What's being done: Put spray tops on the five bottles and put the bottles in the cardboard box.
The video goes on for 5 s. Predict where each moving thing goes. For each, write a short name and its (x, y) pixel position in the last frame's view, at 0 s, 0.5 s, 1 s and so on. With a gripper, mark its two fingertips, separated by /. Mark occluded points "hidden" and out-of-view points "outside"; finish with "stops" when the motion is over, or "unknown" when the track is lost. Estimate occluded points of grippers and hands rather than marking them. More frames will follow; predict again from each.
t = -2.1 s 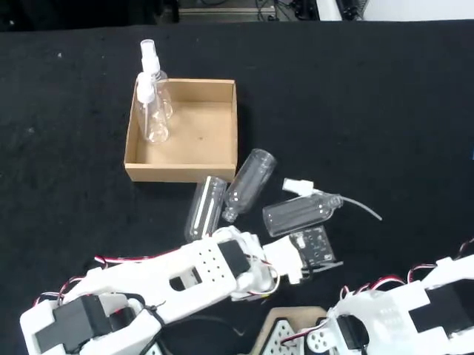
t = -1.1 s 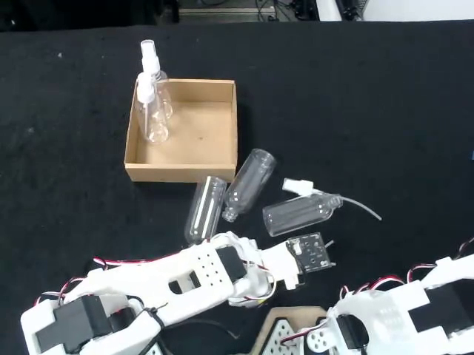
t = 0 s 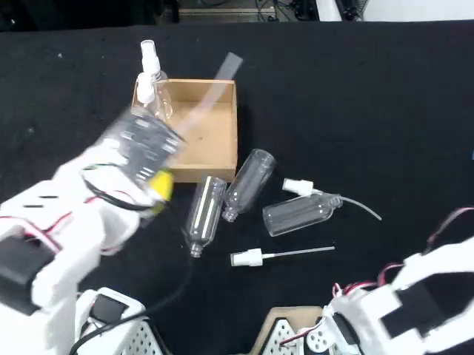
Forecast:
white spray top with tube: (176, 132) (20, 105) (31, 167) hidden hidden hidden hidden hidden hidden hidden hidden
clear plastic bottle: (301, 213) (301, 213) (301, 213) (301, 213) (303, 214) (306, 216) (327, 223) (375, 235) (411, 245) (395, 240) (382, 235)
left gripper: (147, 164)/(167, 175) (21, 148)/(43, 152) (28, 191)/(45, 185) (46, 206)/(62, 198) (50, 211)/(65, 203) (51, 213)/(66, 205) stops
right gripper: outside (376, 185)/(409, 161) (310, 200)/(326, 167) (293, 217)/(297, 180) (297, 226)/(298, 190) (306, 231)/(305, 197) (327, 234)/(331, 208) (368, 236)/(386, 225) (400, 239)/(427, 236) (398, 245)/(415, 226) (395, 248)/(405, 216)

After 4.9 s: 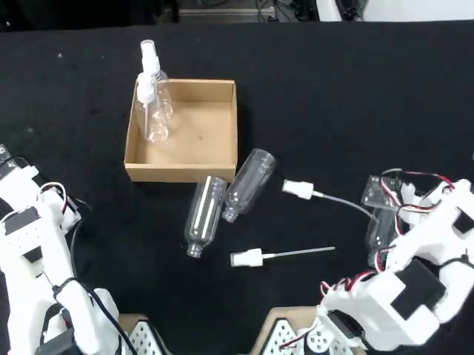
clear plastic bottle: (383, 236) (380, 230) hidden hidden (391, 250) (389, 259) (377, 237) (328, 153) (290, 151) (287, 156) (285, 162)
left gripper: (52, 214)/(67, 206) (52, 214)/(67, 206) (52, 214)/(67, 206) (52, 214)/(67, 206) (52, 214)/(67, 206) (53, 216)/(68, 208) (53, 217)/(68, 209) (54, 217)/(68, 209) (52, 219)/(66, 210) (36, 233)/(50, 219) (20, 247)/(34, 228)
right gripper: (397, 250)/(406, 217) (390, 240)/(403, 209) (388, 259)/(387, 225) (385, 261)/(396, 232) (382, 263)/(406, 240) (378, 271)/(403, 249) (365, 241)/(393, 223) (313, 141)/(350, 136) (272, 135)/(310, 133) (270, 141)/(307, 139) (267, 148)/(305, 146)

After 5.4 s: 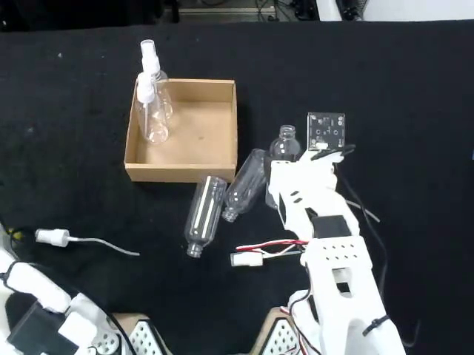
white spray top with tube: (76, 240) (76, 240) (76, 240) (70, 247) (59, 248) (55, 246) (52, 246) (50, 247) (55, 244) (56, 239) (57, 230)
clear plastic bottle: (283, 167) (281, 170) (276, 172) stops
left gripper: (7, 257)/(21, 235) (36, 250)/(49, 219) (51, 246)/(67, 220) (50, 235)/(65, 223) (41, 231)/(57, 221) (35, 233)/(55, 209) (34, 230)/(53, 208) (36, 227)/(55, 207) (39, 225)/(59, 202) (45, 219)/(63, 205) (48, 206)/(66, 196)
right gripper: (265, 154)/(302, 151) (262, 156)/(299, 153) (257, 159)/(294, 155) stops

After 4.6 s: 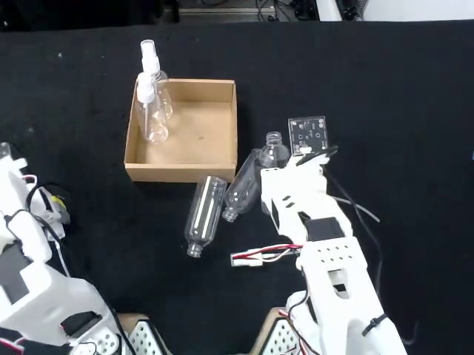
white spray top with tube: (56, 237) (58, 228) (46, 174) (68, 123) (141, 78) (192, 52) (209, 57) (222, 68) (238, 116) (273, 104) (207, 105)
clear plastic bottle: (276, 173) (276, 173) (264, 162) (255, 154) (247, 150) (242, 148) (242, 148) (242, 149) (242, 149) (260, 139) (209, 137)
left gripper: (47, 217)/(64, 206) (49, 203)/(67, 194) (21, 145)/(42, 136) (35, 94)/(60, 86) (112, 51)/(143, 46) (166, 26)/(202, 23) (186, 27)/(222, 28) (202, 35)/(236, 37) (209, 82)/(259, 98) (72, 95)/(121, 88) (46, 150)/(86, 142)
right gripper: (256, 160)/(293, 155) (256, 160)/(293, 155) (245, 149)/(283, 141) (234, 141)/(273, 130) (224, 137)/(262, 123) (218, 135)/(256, 119) (218, 135)/(256, 119) (218, 137)/(255, 121) (218, 137)/(255, 121) (244, 121)/(285, 115) (187, 124)/(224, 109)

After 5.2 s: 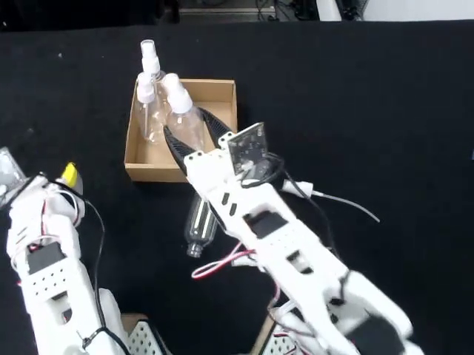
white spray top with tube: (181, 105) (167, 104) (152, 110) (138, 117) (132, 122) (133, 122) (137, 121) (135, 122) (135, 126) stops
clear plastic bottle: (188, 136) (175, 129) (160, 133) (148, 138) (143, 143) (144, 142) (146, 141) (145, 143) (144, 146) stops
right gripper: (164, 126)/(199, 107) (151, 117)/(183, 100) (138, 123)/(167, 106) (126, 131)/(154, 114) (118, 138)/(147, 119) (120, 138)/(149, 119) (124, 138)/(152, 119) (122, 140)/(154, 118) (121, 141)/(155, 117) (149, 124)/(184, 104) (196, 96)/(234, 82)

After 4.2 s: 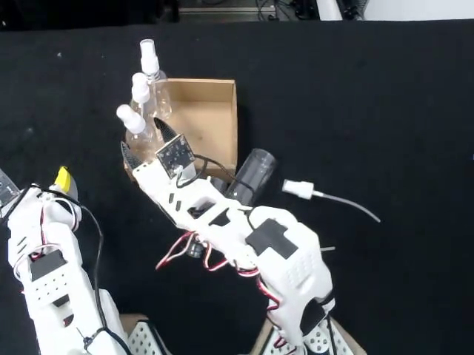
clear plastic bottle: (250, 183) (250, 183) (250, 183) (250, 183) (250, 183) (250, 183) (248, 188) (247, 193) (249, 198) (256, 221) (257, 225)
right gripper: (121, 141)/(155, 117) (168, 113)/(204, 95) (215, 85)/(254, 74) (262, 82)/(301, 73) (265, 177)/(278, 146) (257, 200)/(250, 166) (258, 201)/(243, 169) (261, 200)/(241, 173) (264, 201)/(244, 181) (275, 225)/(263, 199) (269, 235)/(261, 208)

